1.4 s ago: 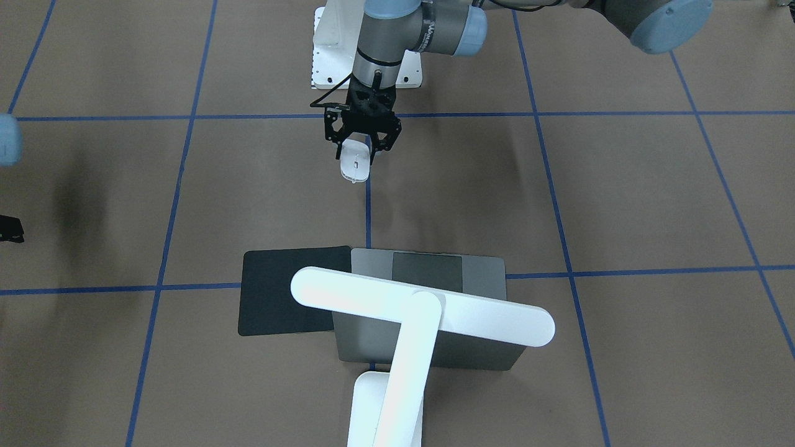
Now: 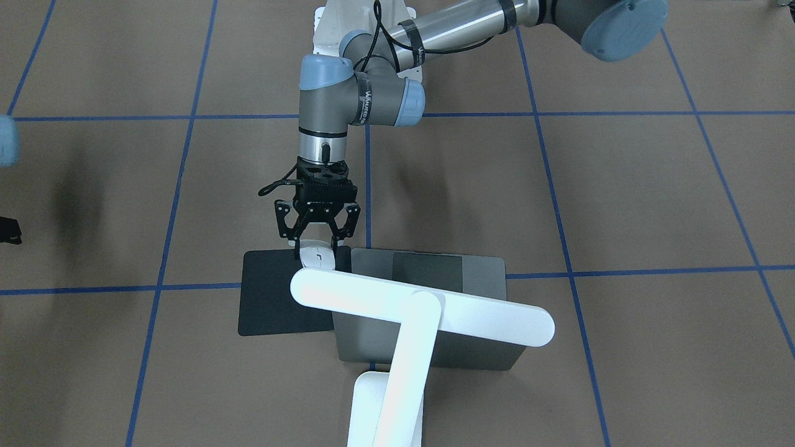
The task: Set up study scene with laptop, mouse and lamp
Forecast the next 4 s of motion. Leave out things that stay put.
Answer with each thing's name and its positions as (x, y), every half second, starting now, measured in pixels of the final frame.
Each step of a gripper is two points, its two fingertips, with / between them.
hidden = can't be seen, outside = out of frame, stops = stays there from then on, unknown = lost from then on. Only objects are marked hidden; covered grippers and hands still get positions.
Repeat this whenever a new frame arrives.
white computer mouse: (317, 262) (322, 273) (322, 284) (322, 294) stops
robot's left gripper: (331, 258)/(299, 258) (337, 270)/(306, 273) (337, 269)/(299, 272) (331, 258)/(282, 259) (365, 213)/(314, 211) (472, 206)/(421, 205) (619, 226)/(566, 227) (763, 253)/(708, 251) outside
robot's right gripper: (15, 239)/outside (15, 239)/outside (15, 239)/outside (10, 242)/outside (8, 256)/outside (4, 270)/outside outside outside outside

